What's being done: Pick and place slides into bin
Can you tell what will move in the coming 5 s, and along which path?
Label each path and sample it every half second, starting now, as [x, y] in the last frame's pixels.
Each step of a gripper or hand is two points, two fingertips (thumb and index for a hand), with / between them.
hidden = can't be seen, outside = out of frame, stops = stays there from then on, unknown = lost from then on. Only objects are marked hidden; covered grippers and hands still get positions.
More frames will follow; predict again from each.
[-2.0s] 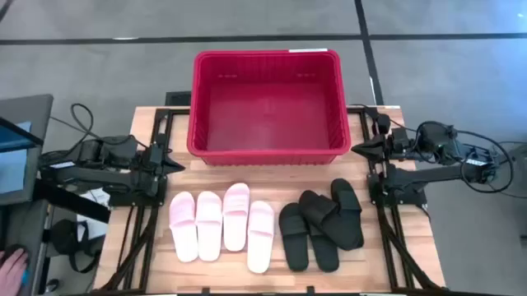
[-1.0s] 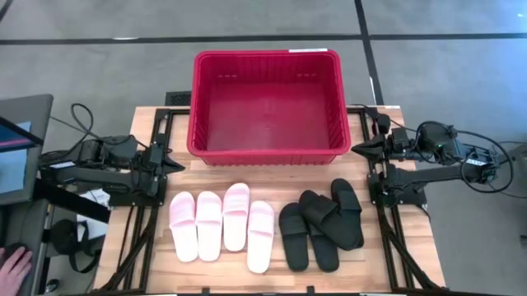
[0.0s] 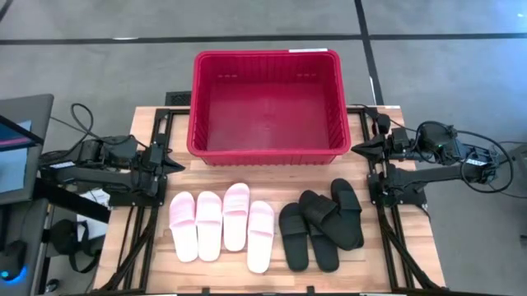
robot's left gripper: [185, 170]/[185, 170] [185, 170]/[185, 170] [186, 167]/[186, 167] [189, 160]/[189, 160] [189, 160]/[189, 160] [190, 168]/[190, 168] [195, 184]/[195, 184] stops
robot's right gripper: [350, 148]/[350, 148] [350, 148]/[350, 148] [350, 148]/[350, 148] [354, 143]/[354, 143] [354, 134]/[354, 134] [323, 142]/[323, 142] [313, 168]/[313, 163] [338, 184]/[338, 178] [355, 196]/[355, 191] [358, 208]/[359, 203] [358, 212]/[359, 207]

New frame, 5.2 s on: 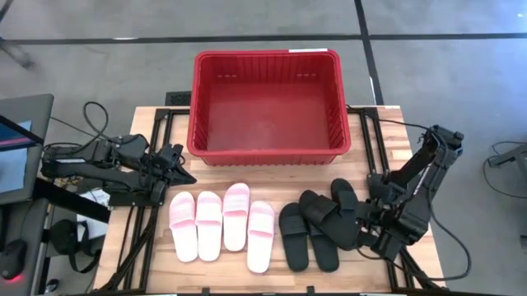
black slide sandal: [348, 213] [348, 213] [348, 213] [348, 213] [348, 213] [349, 212] [350, 210] [351, 210] [353, 208] [355, 205] [354, 209]
robot's right gripper: [356, 214]/[358, 209] [355, 214]/[356, 209] [351, 213]/[353, 205] [349, 213]/[351, 205] [348, 208]/[351, 201] [349, 206]/[351, 199] [350, 203]/[352, 197] [351, 198]/[351, 197] [353, 197]/[353, 197] [350, 193]/[350, 193] [357, 196]/[357, 196]

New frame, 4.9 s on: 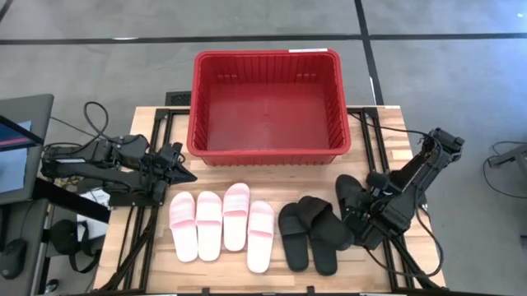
black slide sandal: [355, 210] [348, 207] [342, 205] [335, 202] [329, 170] [323, 137] [314, 113] [311, 100] [308, 96] [308, 93] [310, 91]
hand on the right: outside outside outside outside outside outside outside [348, 294]/[359, 288] [337, 284]/[349, 270] [334, 274]/[346, 258] [334, 268]/[348, 253]
robot's left gripper: [197, 180]/[197, 180] [197, 179]/[197, 179] [198, 176]/[198, 176] [198, 176]/[198, 176] [198, 175]/[198, 175] [199, 171]/[199, 171] [200, 170]/[200, 170] [200, 167]/[200, 167] stops
robot's right gripper: [356, 195]/[356, 195] [359, 204]/[359, 204] [346, 198]/[346, 198] [335, 184]/[335, 184] [330, 149]/[330, 149] [326, 119]/[326, 119] [315, 98]/[315, 98] [312, 89]/[312, 89] [307, 86]/[307, 86] [309, 86]/[309, 86] [311, 84]/[311, 84]

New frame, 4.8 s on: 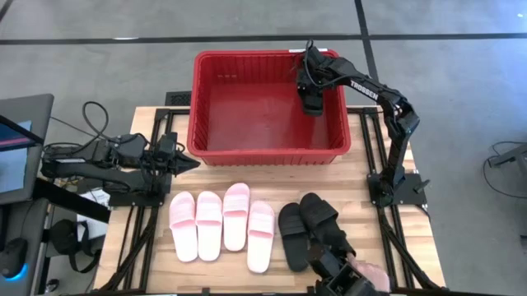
black slide sandal: [310, 91] [310, 90] [310, 91] [309, 90] [309, 90] [306, 93] [306, 98] [305, 105] [303, 109] stops
hand on the right: [335, 270]/[348, 254] [333, 266]/[347, 251] [333, 264]/[347, 247] [331, 261]/[344, 245] [330, 260]/[343, 243] [329, 259]/[342, 241] [330, 261]/[343, 243] [331, 262]/[345, 245] [333, 265]/[347, 248] [333, 280]/[345, 267] [329, 294]/[339, 287]
robot's right gripper: [312, 85]/[312, 85] [311, 83]/[311, 83] [312, 84]/[312, 84] [310, 82]/[310, 82] [309, 83]/[309, 82] [306, 85]/[307, 81] [307, 88]/[308, 84] [307, 92]/[308, 86] [308, 95]/[309, 88] [303, 91]/[304, 84] [293, 103]/[294, 95]

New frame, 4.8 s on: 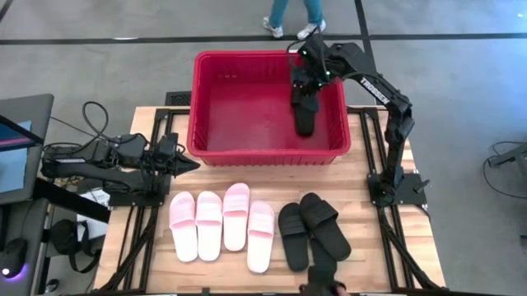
robot's right gripper: [297, 98]/[298, 90] [289, 117]/[290, 110] [295, 150]/[295, 142] [305, 186]/[305, 177] [322, 223]/[323, 214] [332, 224]/[333, 216] [331, 226]/[331, 218] [328, 224]/[329, 216] [325, 222]/[326, 215] [322, 220]/[323, 213] [322, 216]/[322, 215]

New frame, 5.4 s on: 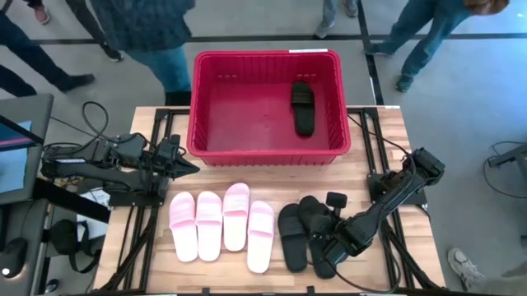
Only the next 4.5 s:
black slide sandal: [323, 229] [323, 229] [320, 228] [306, 209] [295, 178] [295, 150] [291, 121] [287, 107] [282, 103] [278, 101]
hand on the right: outside outside outside outside outside outside outside outside [305, 294]/[316, 288] [296, 289]/[307, 277]
robot's right gripper: [321, 217]/[321, 217] [323, 215]/[323, 215] [322, 212]/[322, 212] [308, 191]/[308, 191] [297, 160]/[297, 160] [298, 133]/[298, 133] [294, 99]/[294, 99] [289, 91]/[289, 91] [283, 88]/[283, 88] [280, 91]/[280, 91]

